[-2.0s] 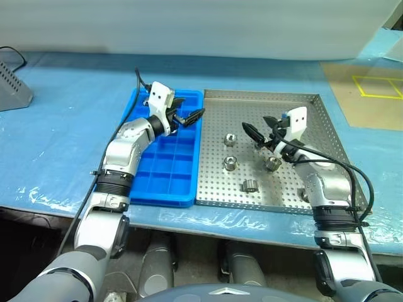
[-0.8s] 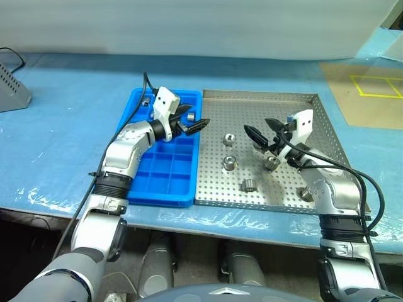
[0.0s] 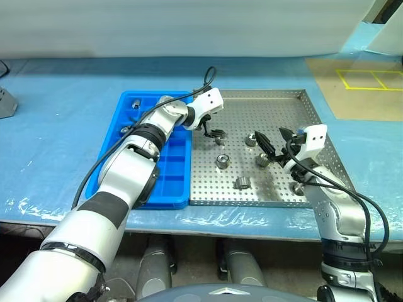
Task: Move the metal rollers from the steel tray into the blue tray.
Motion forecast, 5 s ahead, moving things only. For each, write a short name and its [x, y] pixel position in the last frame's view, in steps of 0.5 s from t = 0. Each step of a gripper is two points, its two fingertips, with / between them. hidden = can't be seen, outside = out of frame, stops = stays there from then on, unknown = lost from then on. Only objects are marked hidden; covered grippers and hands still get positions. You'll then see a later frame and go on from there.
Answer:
metal roller: [220, 139] [218, 139] [215, 137] [212, 134] [208, 130] [186, 123] [151, 137] [123, 153] [111, 156] [113, 158] [119, 161]
metal roller: [222, 161] [220, 161] [218, 160] [216, 159] [213, 157] [218, 158] [225, 159] [225, 160] stops
metal roller: [243, 183] [241, 183] [239, 181] [236, 179] [234, 177] [238, 179] [244, 181] stops
metal roller: [251, 140] [249, 139] [247, 138] [244, 136] [241, 134] hidden hidden hidden [255, 140] stops
metal roller: [263, 160] [261, 159] [258, 158] [255, 156] [252, 153] hidden hidden [264, 160] hidden hidden hidden
metal roller: [299, 188] [297, 187] [294, 185] [290, 181] [286, 178] hidden hidden hidden hidden hidden hidden
left gripper: [217, 123]/[226, 134] [217, 129]/[220, 141] [216, 130]/[215, 141] [213, 128]/[211, 139] [210, 127]/[208, 136] [188, 120]/[190, 129] [152, 133]/[156, 142] [123, 149]/[130, 159] [110, 152]/[119, 162] [111, 154]/[121, 163] [144, 139]/[152, 152]
right gripper: [255, 131]/[279, 128] [257, 132]/[282, 130] [256, 133]/[281, 131] [255, 134]/[280, 132] [253, 135]/[279, 132] [244, 133]/[268, 129] [227, 129]/[248, 122] [216, 126]/[237, 117] [189, 161]/[199, 141] [188, 155]/[199, 135] [208, 153]/[222, 135]

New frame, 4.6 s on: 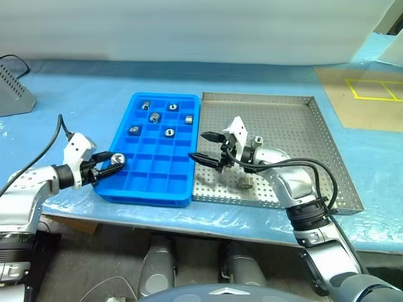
metal roller: [118, 160] [120, 162] [119, 164] [111, 170] [109, 171] [108, 172] [110, 170] [117, 165] [122, 162] [121, 163] [115, 166]
metal roller: [227, 163] [227, 162] [224, 161] [216, 160] [214, 159] [213, 152] [199, 134] [169, 138] [145, 141] [144, 145] [138, 149]
metal roller: [246, 183] [245, 183] [243, 183] [236, 180] [235, 180] [233, 179] [236, 180] [241, 181] [245, 182] [244, 182] [239, 181]
metal roller: [258, 143] [257, 142] [254, 141] [244, 138] [242, 138] [241, 137] [241, 137] hidden hidden hidden [249, 139]
metal roller: hidden hidden [265, 161] [255, 157] [254, 157] [252, 156] [252, 156] hidden hidden hidden [260, 159]
metal roller: hidden hidden [302, 190] [291, 183] [289, 182] [288, 181] [288, 181] hidden hidden hidden [296, 186]
left gripper: [115, 154]/[124, 165] [154, 133]/[163, 147] [192, 122]/[198, 138] [216, 146]/[216, 163] [219, 153]/[217, 169] [218, 147]/[216, 160] [202, 128]/[202, 140] [171, 132]/[175, 143] [152, 133]/[158, 144] [179, 121]/[185, 136] [211, 131]/[214, 148]
right gripper: [188, 154]/[200, 134] [215, 152]/[229, 135] [238, 155]/[254, 140] [240, 174]/[258, 156] [238, 175]/[257, 158] [236, 173]/[256, 156] [230, 168]/[248, 150] [216, 162]/[231, 142] [207, 158]/[221, 137] [223, 159]/[238, 140] [236, 167]/[253, 147]

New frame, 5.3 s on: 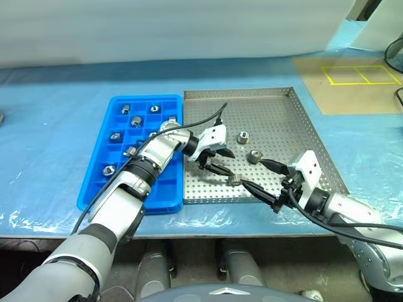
metal roller: [109, 171] [105, 174] [105, 174] [101, 176] [103, 175] [124, 162] [130, 159] [130, 160] [129, 160] [124, 162] [117, 165]
metal roller: [130, 152] [127, 154] [128, 154] [124, 156] [126, 155] [146, 146] [152, 144] [152, 145] [152, 145] [146, 146] [141, 148]
metal roller: [234, 180] [232, 179] [232, 178] [232, 163] [193, 147] [156, 156] [146, 170] [142, 179] [142, 184] [138, 187] [133, 189]
metal roller: [243, 137] [238, 137] [238, 137] [235, 136] [237, 136] hidden [266, 144] [264, 144] hidden [258, 141] [253, 140]
metal roller: [254, 157] [251, 156] [250, 155] [247, 154] [248, 155] hidden hidden hidden hidden [269, 162] [263, 160]
metal roller: [290, 182] [287, 180] [286, 180] [283, 178] hidden [305, 191] hidden hidden [309, 195] [306, 191] [300, 187]
left gripper: [236, 157]/[234, 176] [232, 168]/[231, 185] [236, 172]/[235, 187] [235, 158]/[237, 171] [196, 141]/[200, 154] [157, 151]/[163, 163] [146, 166]/[153, 177] [140, 168]/[148, 182] [164, 141]/[173, 159] [203, 145]/[211, 163] [205, 145]/[213, 162]
right gripper: [240, 180]/[259, 160] [243, 182]/[263, 164] [241, 184]/[260, 166] [240, 182]/[259, 163] [231, 170]/[248, 149] [209, 160]/[217, 135] [201, 172]/[206, 146] [200, 176]/[205, 151] [210, 165]/[219, 142] [237, 131]/[256, 117] [241, 125]/[261, 117]

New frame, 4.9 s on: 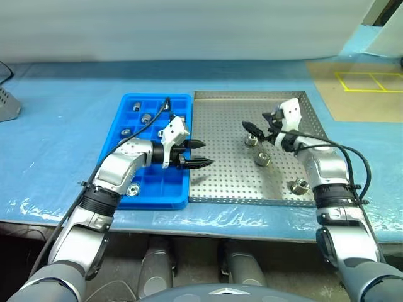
metal roller: [252, 140] [256, 140] [257, 139] [256, 135] [255, 126] [252, 117] [250, 110] [245, 109] [241, 111] [242, 109] [244, 107]
metal roller: [263, 159] [266, 161] [266, 162] [263, 159] [258, 150] [252, 142] [250, 136] [245, 135] [241, 137] [239, 141] [237, 145]
left gripper: [206, 144]/[214, 161] [203, 151]/[211, 168] [203, 151]/[211, 168] [203, 151]/[212, 167] [203, 151]/[212, 167] [203, 150]/[211, 167] [220, 139]/[231, 153] [233, 133]/[245, 145] [241, 131]/[254, 144] [239, 136]/[249, 147] [237, 140]/[245, 149]
right gripper: [242, 122]/[262, 114] [240, 138]/[258, 130] [243, 139]/[257, 131] [243, 135]/[255, 128] [241, 125]/[253, 119] [237, 116]/[249, 111] [234, 109]/[246, 104] [229, 107]/[241, 103] [225, 109]/[236, 104] [227, 107]/[238, 102] [228, 105]/[240, 99]

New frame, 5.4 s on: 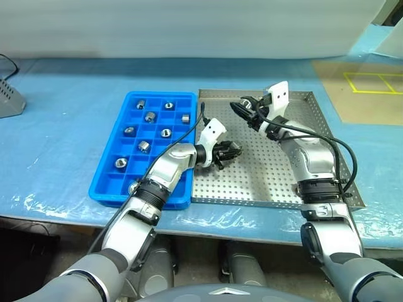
metal roller: [121, 163] [116, 165] [112, 167] [113, 167] [115, 165] [119, 163] [124, 162] [128, 161] [130, 161] [125, 162] [117, 164]
metal roller: [144, 147] [139, 148] [136, 149] [137, 149] [138, 148] [143, 146] [148, 145] [153, 143] [154, 143] [149, 144] [140, 148]
metal roller: [135, 188] [131, 191] [128, 193] [129, 192] [130, 191] [134, 188] [138, 186] [142, 184] [143, 183] [139, 186] [131, 189]
metal roller: [246, 105] [252, 105] [254, 106] [251, 107] [234, 114] [197, 128] [183, 139] [169, 151] [167, 162] [161, 164] [154, 165]
metal roller: [236, 148] [249, 149] [252, 151] [242, 153] [243, 150] [245, 151] [250, 152] [254, 154] [255, 154] [249, 153] [242, 150]
metal roller: [302, 190] [299, 187] [295, 184] [296, 185] [297, 186] hidden hidden [314, 197] [315, 197] hidden [299, 187]
left gripper: [236, 143]/[241, 152] [248, 144]/[255, 155] [252, 145]/[260, 159] [222, 131]/[233, 147] [177, 113]/[190, 129] [150, 125]/[160, 143] [145, 136]/[157, 153] [141, 146]/[153, 162] [149, 147]/[161, 163] [170, 143]/[179, 160] [181, 143]/[189, 160]
right gripper: [230, 103]/[241, 98] [236, 102]/[248, 97] [238, 103]/[250, 99] [235, 105]/[247, 100] [218, 114]/[228, 107] [182, 132]/[189, 121] [169, 146]/[174, 134] [156, 160]/[159, 147] [165, 149]/[170, 131] [202, 133]/[212, 117] [232, 146]/[244, 135]

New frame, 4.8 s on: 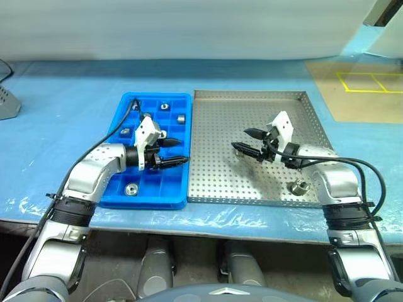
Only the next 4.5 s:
metal roller: [117, 164] [117, 165] [118, 164] [121, 163] [124, 162] [126, 161] [126, 161] [118, 165] [121, 164] [123, 163]
metal roller: [140, 148] [140, 148] [141, 148] [144, 147] [147, 146] [149, 145] [149, 145] [140, 149] [143, 148] [145, 147]
metal roller: [131, 189] [132, 189] [133, 189] [135, 188] [138, 187] [139, 186] [139, 187] [132, 190] [135, 189] [137, 189]
metal roller: [241, 151] [244, 148] [246, 148] [223, 146] [195, 145] [184, 150] [184, 150] [177, 152] [180, 152] [182, 152]
metal roller: [299, 187] [298, 187] [297, 187] [301, 189] [306, 192] [309, 193] [307, 193] [302, 188] [305, 190] [309, 191]
left gripper: [182, 142]/[190, 159] [180, 145]/[188, 161] [176, 146]/[183, 164] [165, 145]/[174, 161] [154, 142]/[165, 158] [152, 143]/[164, 159] [167, 145]/[177, 161] [183, 147]/[191, 163] [185, 149]/[192, 165] [186, 151]/[192, 167]
right gripper: [231, 143]/[244, 131] [234, 150]/[246, 142] [231, 148]/[240, 142] [208, 148]/[215, 139] [180, 149]/[186, 137] [172, 145]/[184, 125] [225, 150]/[236, 129] [287, 187]/[302, 167] [292, 190]/[306, 171] [297, 193]/[311, 174]

